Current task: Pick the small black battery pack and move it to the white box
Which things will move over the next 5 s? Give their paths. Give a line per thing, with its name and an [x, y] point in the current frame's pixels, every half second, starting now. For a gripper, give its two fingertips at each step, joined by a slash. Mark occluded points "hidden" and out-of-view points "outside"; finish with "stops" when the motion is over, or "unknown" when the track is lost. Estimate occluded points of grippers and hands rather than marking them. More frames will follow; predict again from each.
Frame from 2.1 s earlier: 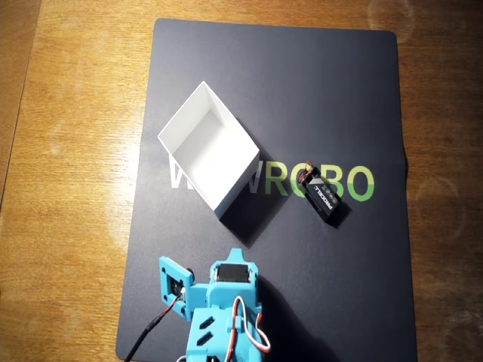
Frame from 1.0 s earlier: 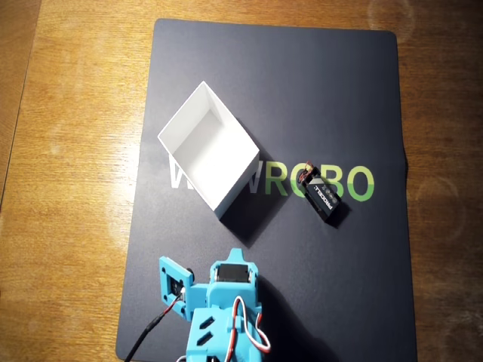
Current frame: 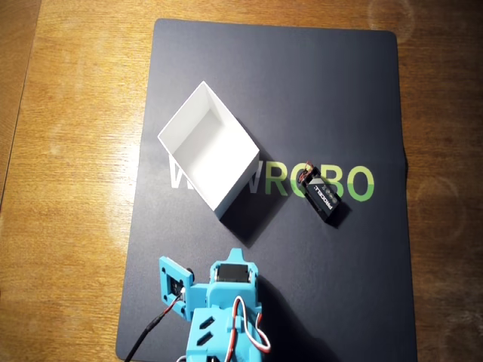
blue robot gripper: [236, 250]/[235, 256] [236, 250]/[235, 256] [236, 250]/[235, 256] [236, 250]/[235, 256] [240, 247]/[240, 253] [259, 212]/[261, 218] [299, 180]/[303, 184] [334, 172]/[339, 175] [344, 159]/[348, 162] [349, 155]/[351, 160] [349, 159]/[346, 165]

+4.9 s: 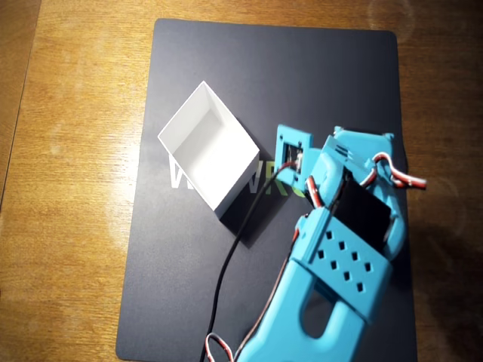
blue robot gripper: [349, 159]/[348, 164] [349, 158]/[342, 167] [354, 160]/[331, 185] [361, 142]/[325, 184] [346, 166]/[310, 205] [339, 165]/[305, 201] [339, 169]/[304, 204] [339, 173]/[304, 207] [336, 177]/[304, 208] [332, 181]/[303, 209] [328, 190]/[306, 209]

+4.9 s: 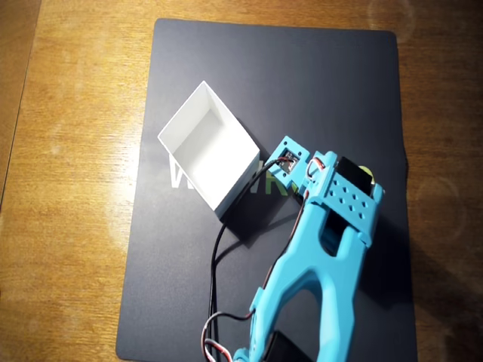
small black battery pack: [318, 195] [313, 197] [313, 197] hidden hidden hidden [291, 59] hidden hidden hidden hidden
blue robot gripper: [328, 189]/[306, 209] [325, 192]/[306, 209] [325, 192]/[306, 209] [333, 177]/[314, 195] [341, 162]/[321, 180] [337, 125]/[319, 148] [304, 48]/[302, 78] [174, 48]/[198, 70] [187, 94]/[209, 114] [200, 129]/[219, 147] [209, 142]/[227, 160]

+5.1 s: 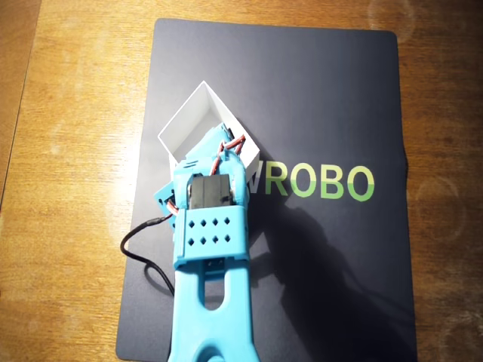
blue robot gripper: [211, 144]/[228, 161] [211, 144]/[228, 161] [206, 140]/[228, 161] [202, 135]/[228, 161] [210, 161]/[227, 188] [219, 187]/[227, 214] [226, 211]/[227, 237] [227, 230]/[227, 247] [228, 248]/[228, 256] stops

